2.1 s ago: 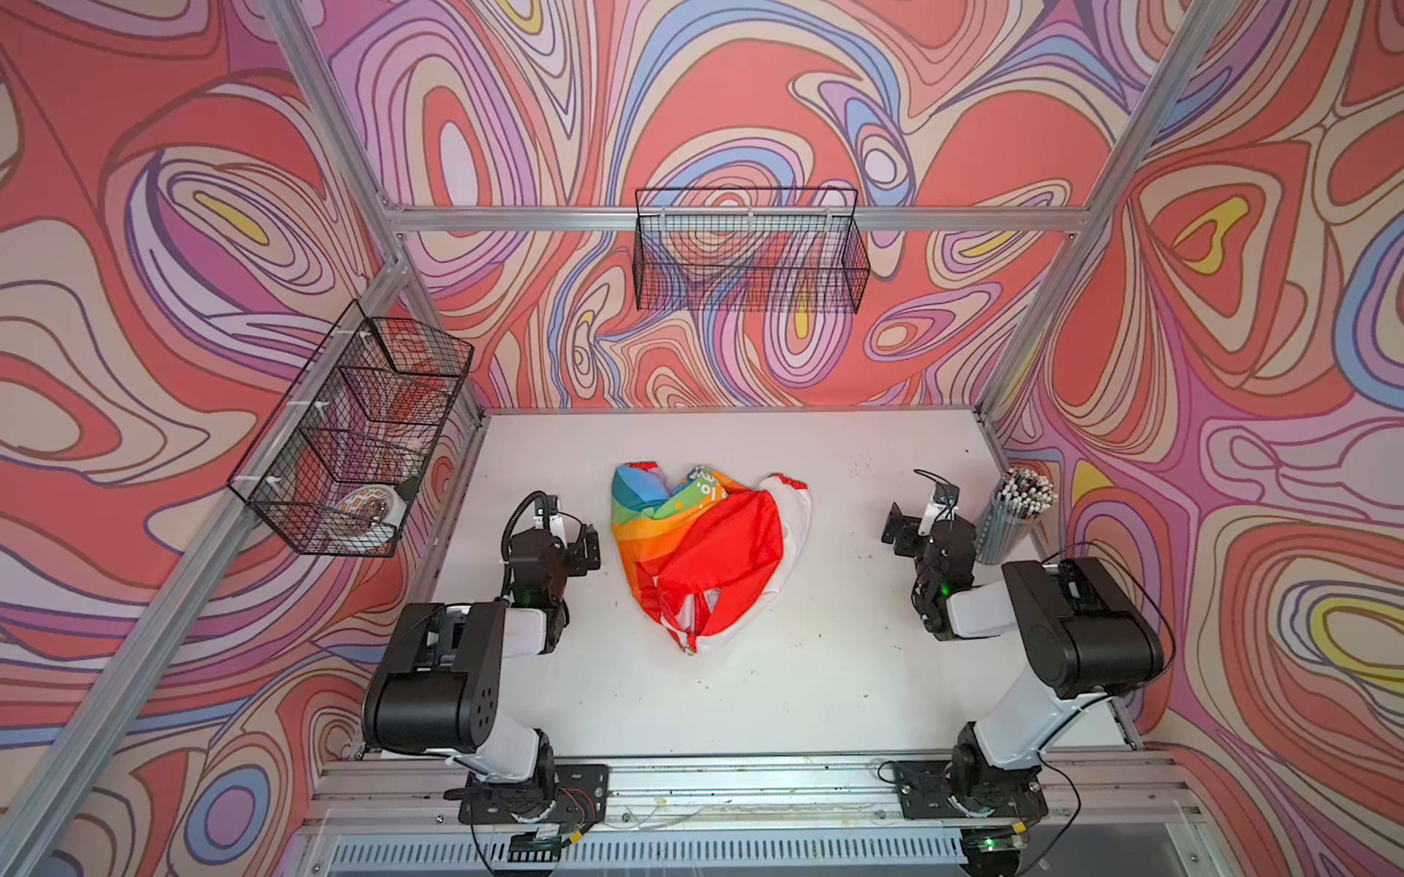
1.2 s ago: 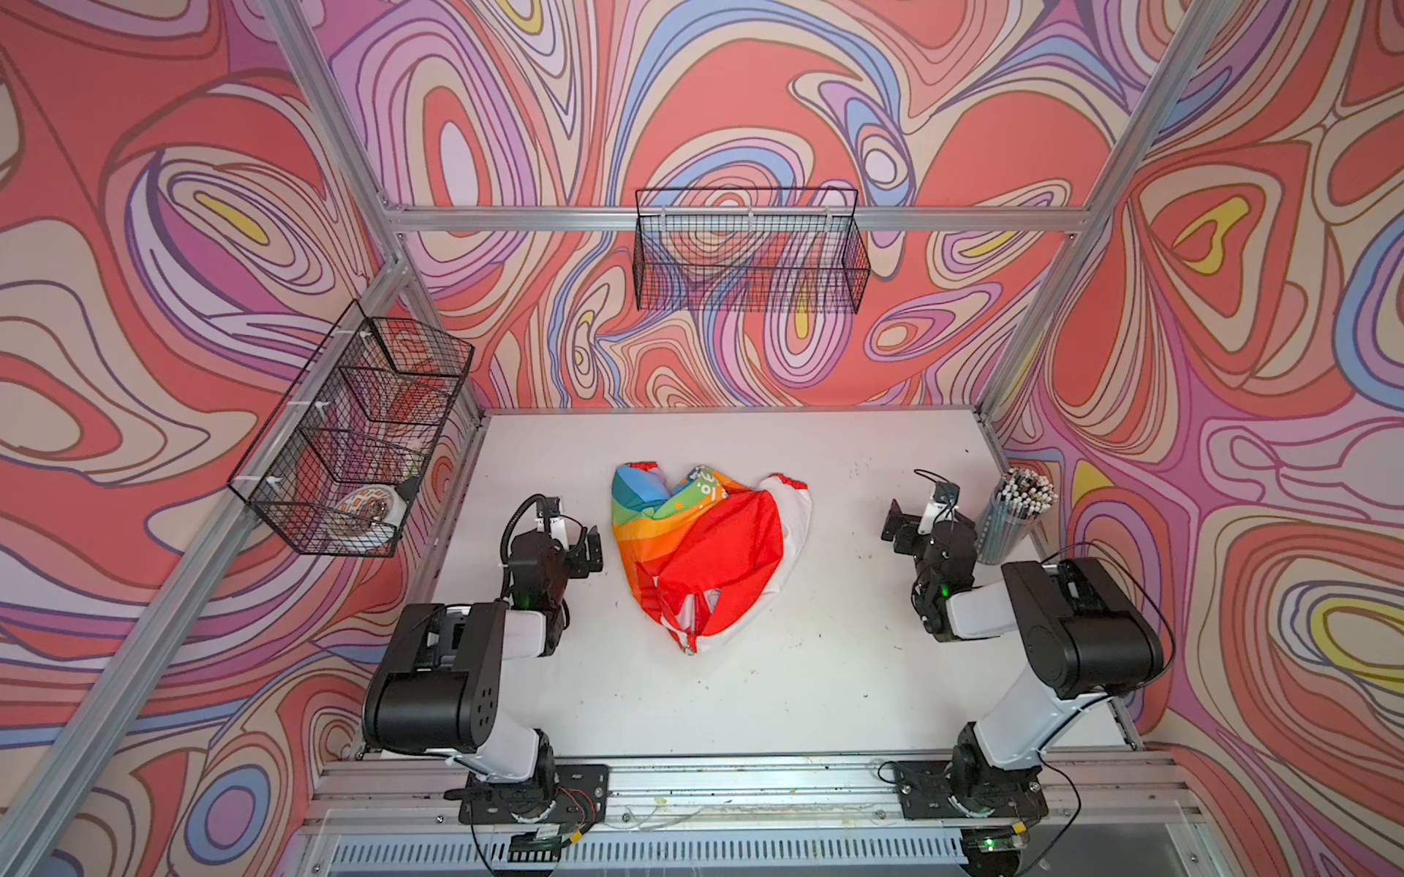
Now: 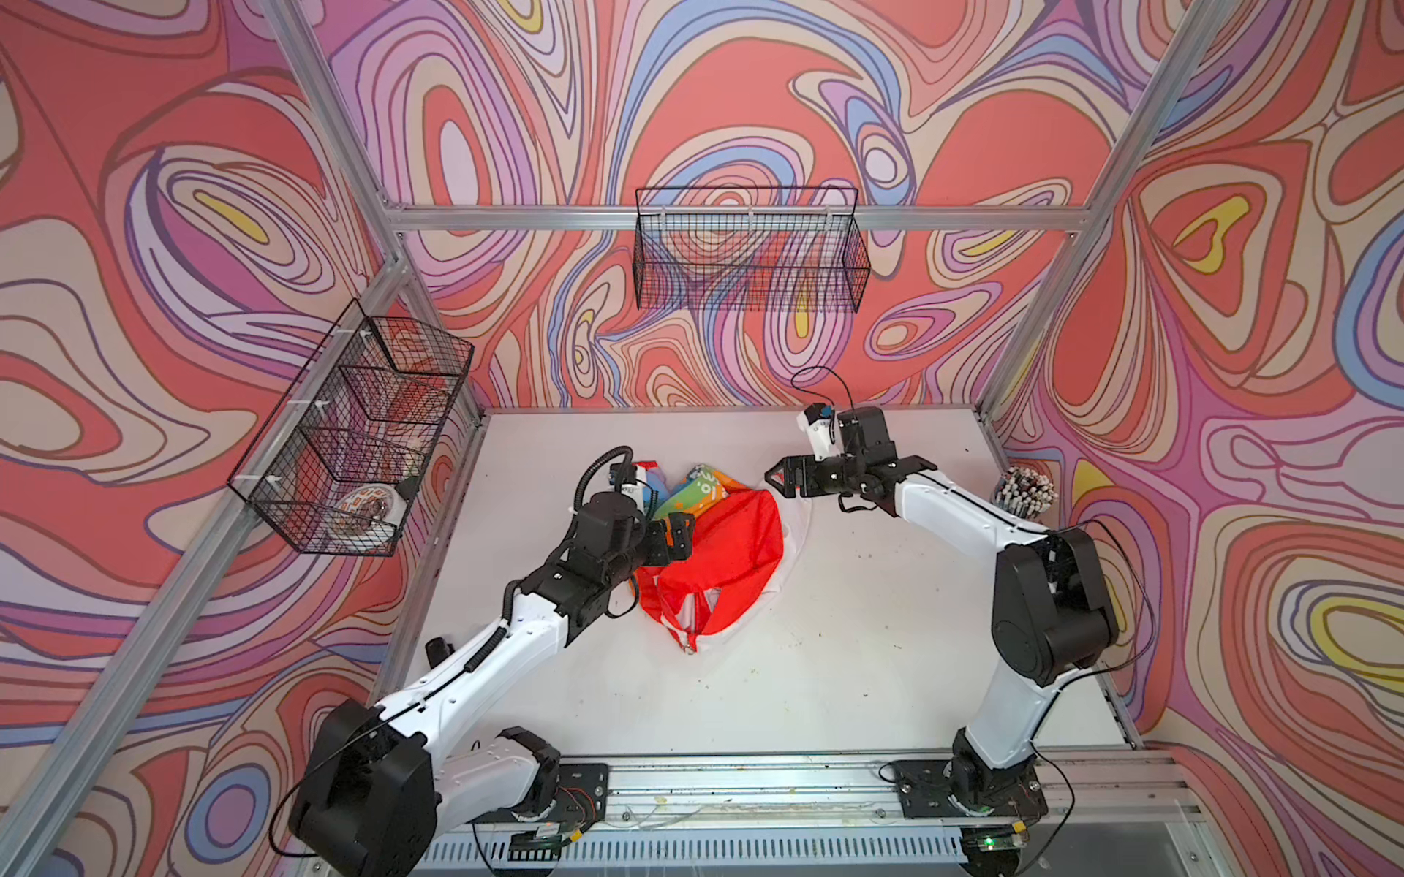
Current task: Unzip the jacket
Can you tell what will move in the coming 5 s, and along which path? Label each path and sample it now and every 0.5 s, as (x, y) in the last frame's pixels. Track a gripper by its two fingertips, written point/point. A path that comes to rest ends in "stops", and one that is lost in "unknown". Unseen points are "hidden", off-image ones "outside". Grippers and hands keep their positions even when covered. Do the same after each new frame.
rainbow jacket with red hood: (706, 550) (706, 550) (706, 550) (706, 549) (706, 548) (706, 548) (706, 548) (715, 546) (741, 540) (764, 535) (768, 533)
robot's left gripper: (643, 521)/(692, 519) (732, 499)/(766, 505) (740, 517)/(767, 522) (747, 525)/(751, 525) (737, 503)/(738, 503) (736, 508)/(736, 509) (736, 511)/(737, 511) (657, 481)/(685, 481) (641, 519)/(673, 518) (668, 513)/(696, 515) (679, 515)/(680, 515)
robot's right gripper: (767, 477)/(800, 474) (775, 494)/(799, 493) (777, 495)/(801, 495) (777, 499)/(802, 500) (772, 505)/(794, 499) (759, 515)/(777, 503) (748, 514)/(758, 506) (798, 481)/(799, 481) (869, 486)/(869, 486) stops

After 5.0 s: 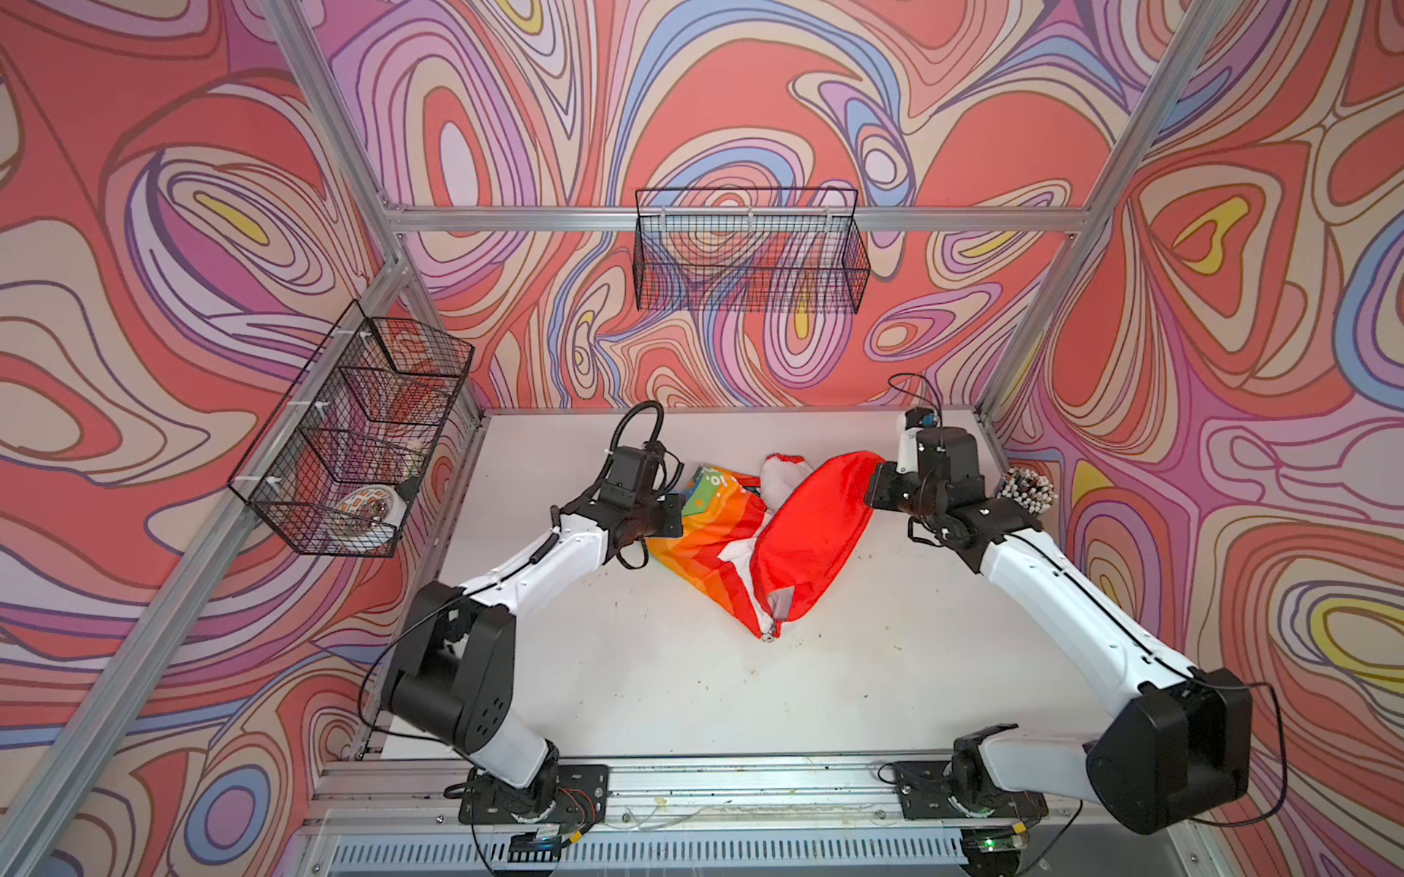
rainbow jacket with red hood: (768, 533) (773, 491) (774, 508) (775, 559) (771, 559) (769, 559) (763, 549) (752, 523) (780, 532) (805, 551) (803, 552)
robot's left gripper: (677, 512)/(678, 512) (619, 421)/(620, 421) (698, 501)/(699, 501) (681, 501)/(720, 502) (611, 547)/(640, 540) (669, 549)/(704, 555) (700, 550)/(706, 551) (643, 473)/(644, 473) (738, 530)/(738, 530) (748, 516)/(788, 524) (669, 535)/(689, 532)
robot's right gripper: (871, 472)/(872, 472) (943, 348)/(944, 348) (911, 447)/(912, 447) (896, 470)/(897, 470) (878, 462)/(878, 462) (871, 468)/(871, 468) (870, 470)/(870, 470) (901, 446)/(901, 446) (911, 448)/(912, 448) (909, 476)/(910, 476) (910, 487)/(911, 487)

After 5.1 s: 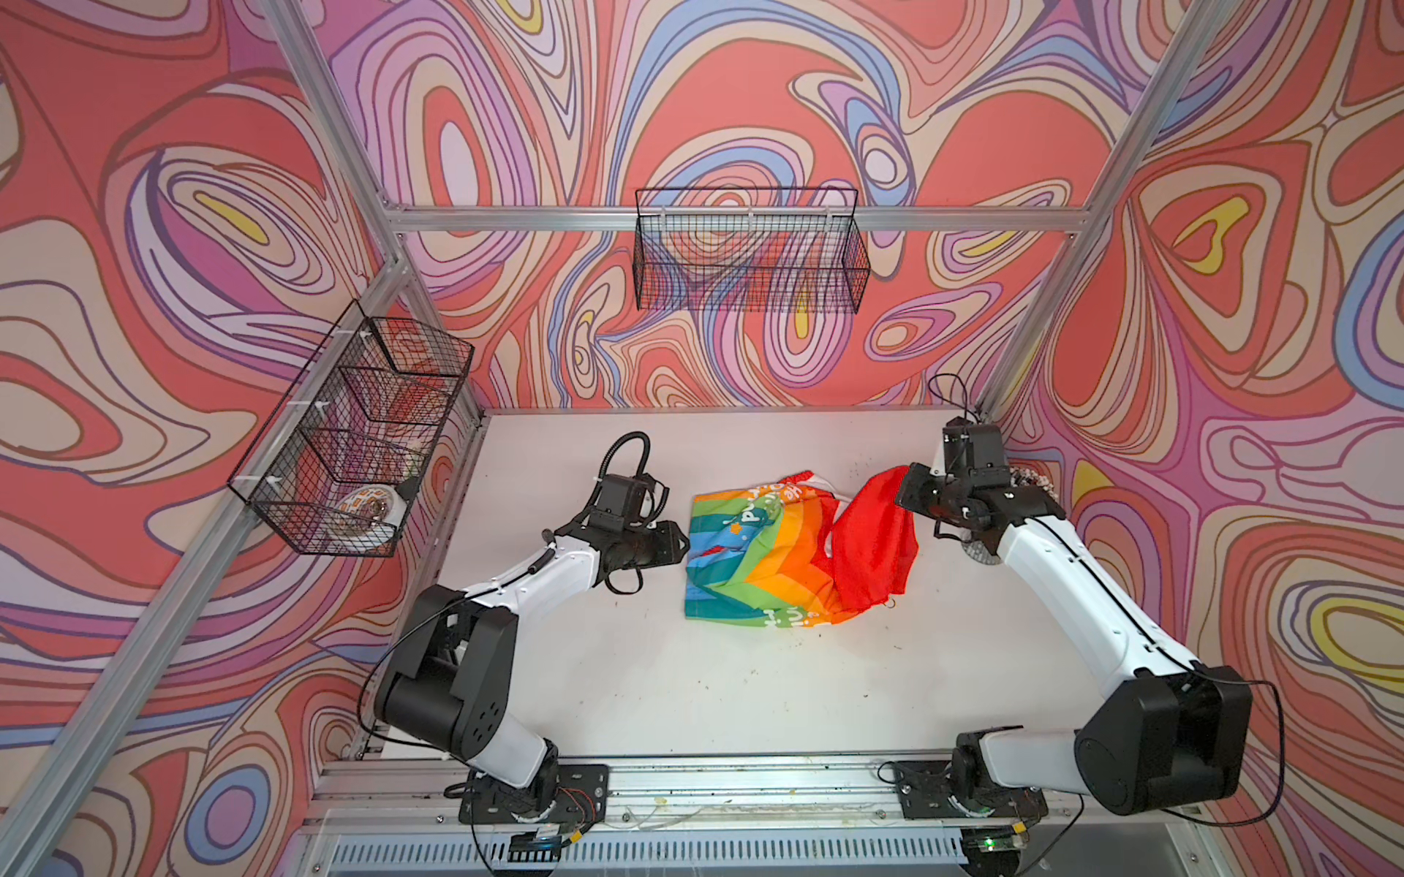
rainbow jacket with red hood: (803, 553) (803, 553) (803, 553) (803, 553) (811, 549) (816, 545) (811, 545) (806, 546) (805, 547) (793, 528) (774, 494)
robot's left gripper: (671, 548)/(689, 545) (680, 561)/(700, 558) (687, 551)/(708, 552) (690, 564)/(702, 565) (678, 534)/(679, 534) (634, 484)/(635, 484) (684, 554)/(703, 558) (682, 570)/(708, 577) (695, 576)/(710, 580) (700, 569)/(700, 569) (631, 492)/(632, 492)
robot's right gripper: (907, 487)/(908, 488) (902, 488)/(903, 488) (896, 488)/(897, 488) (895, 489)/(895, 489) (910, 478)/(911, 479) (952, 437)/(953, 437) (927, 458)/(927, 458) (920, 461)/(921, 462) (917, 468)/(917, 468) (917, 472)/(917, 472) (936, 449)/(937, 449)

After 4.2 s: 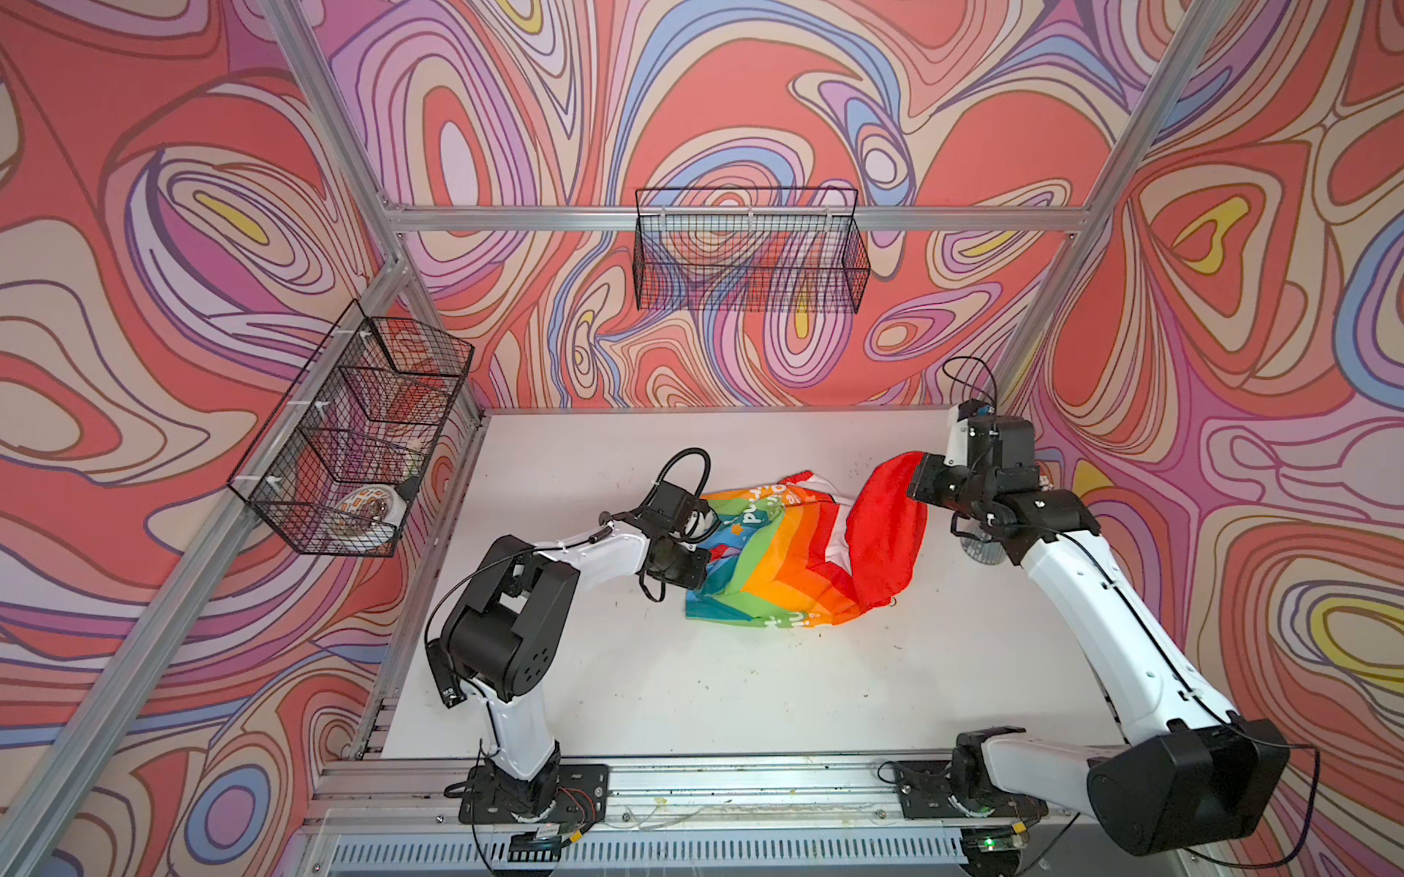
rainbow jacket with red hood: (805, 548) (786, 514) (766, 481) (759, 430) (803, 490) (821, 534) (801, 553) (781, 572) stops
robot's left gripper: (700, 576)/(705, 578) (689, 540)/(690, 540) (581, 469)/(583, 469) (491, 382)/(493, 382) (423, 404)/(425, 404) (580, 444)/(593, 442) (590, 470)/(626, 464) (709, 539)/(731, 543) (735, 560)/(735, 560) (719, 585)/(719, 585) (704, 561)/(723, 564)
robot's right gripper: (916, 470)/(917, 470) (926, 472)/(926, 472) (954, 422)/(955, 423) (1016, 321)/(1017, 321) (1239, 320)/(1240, 321) (937, 361)/(940, 361) (863, 444)/(882, 449) (867, 549)/(882, 553) (856, 588)/(862, 590) (857, 579)/(862, 581) (862, 537)/(866, 538)

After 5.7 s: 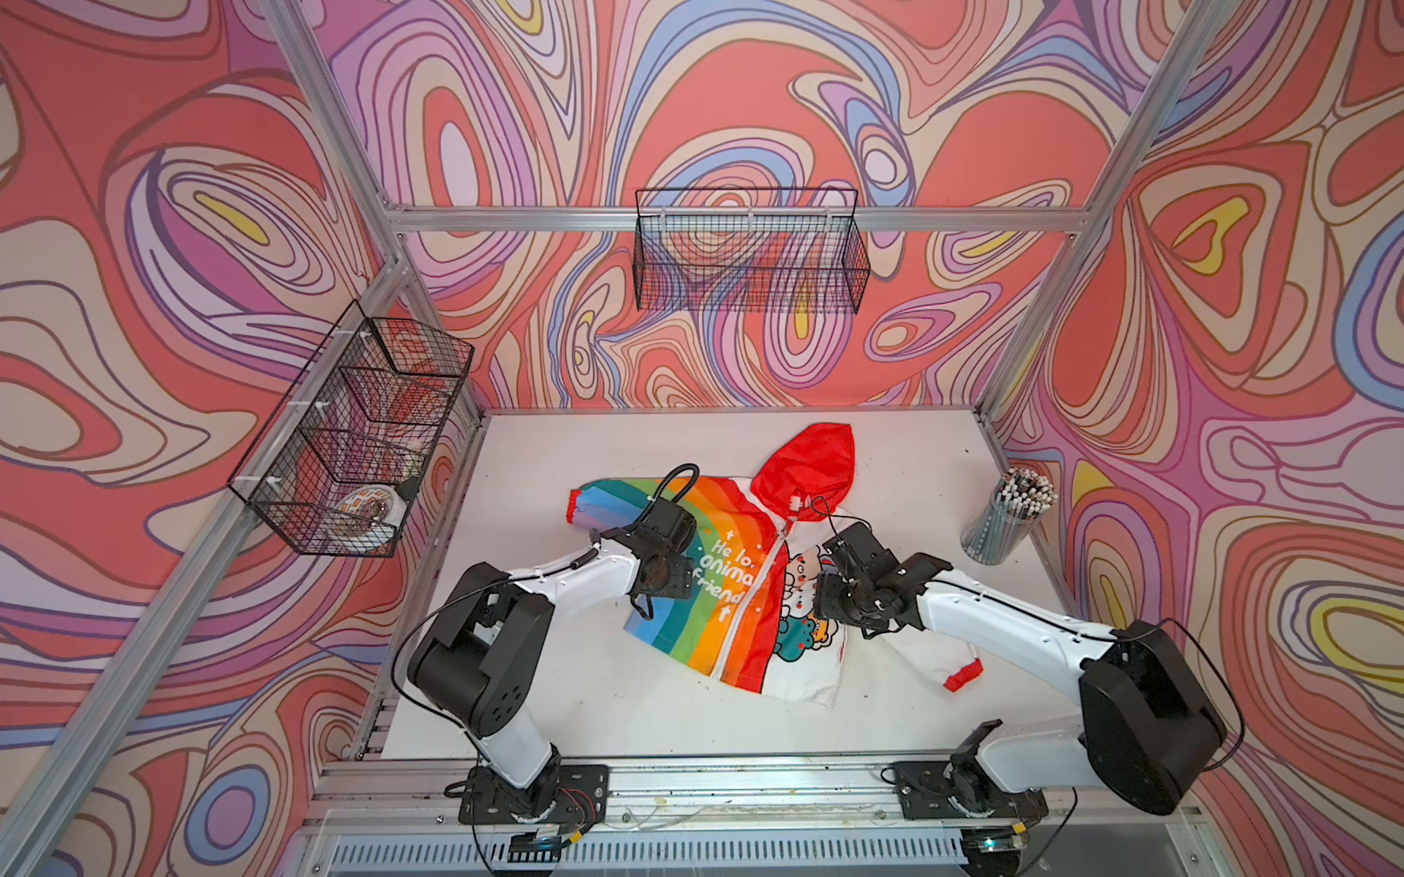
robot's left gripper: (639, 578)/(681, 581) (656, 590)/(668, 591) (676, 620)/(684, 620) (566, 592)/(596, 578) (554, 586)/(576, 574) (554, 574)/(573, 563) (555, 575)/(571, 566) (568, 565)/(569, 564) stops
robot's right gripper: (816, 603)/(851, 610) (830, 613)/(836, 614) (854, 591)/(857, 591) (848, 557)/(871, 561) (849, 563)/(871, 567) (849, 566)/(871, 569) (849, 565)/(870, 569) (901, 556)/(925, 563) (978, 572)/(1002, 592) (979, 588)/(1000, 609) (972, 592)/(986, 607)

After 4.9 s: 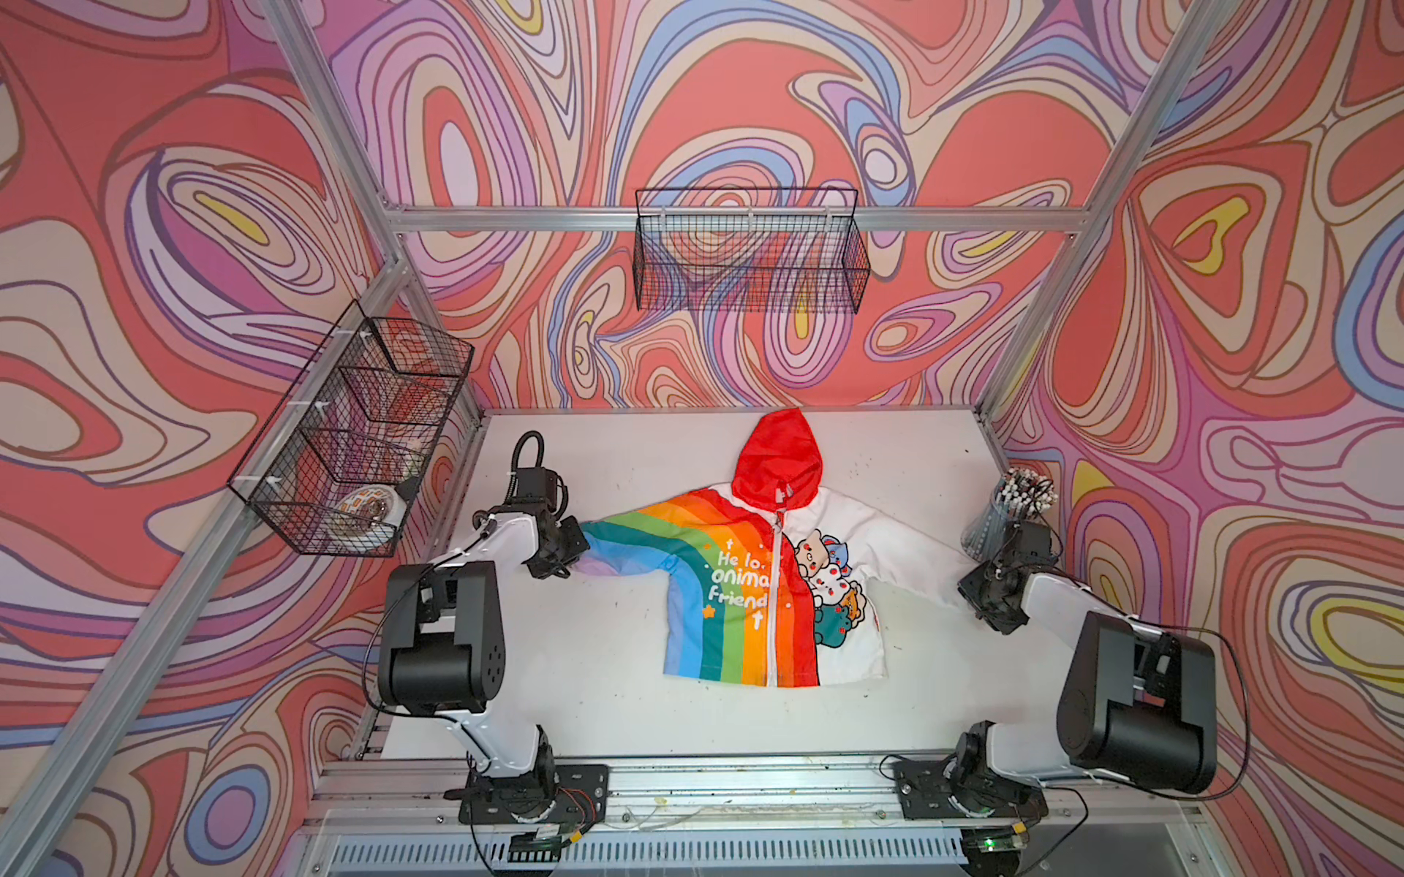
robot's left gripper: (572, 556)/(573, 556) (569, 539)/(570, 538) (538, 508)/(539, 507) (539, 531)/(540, 531) (509, 528)/(551, 504) (523, 524)/(567, 506) (513, 531)/(556, 512) (496, 536)/(538, 514) (479, 530)/(522, 505) (613, 539)/(645, 534) (700, 629)/(702, 629)
robot's right gripper: (971, 592)/(988, 610) (981, 595)/(982, 596) (1010, 578)/(1011, 579) (1006, 592)/(1007, 593) (1007, 553)/(1035, 584) (929, 547)/(951, 560) (841, 591)/(849, 594) (850, 599)/(854, 601) (850, 595)/(854, 597) (848, 582)/(858, 587) (823, 653)/(826, 654)

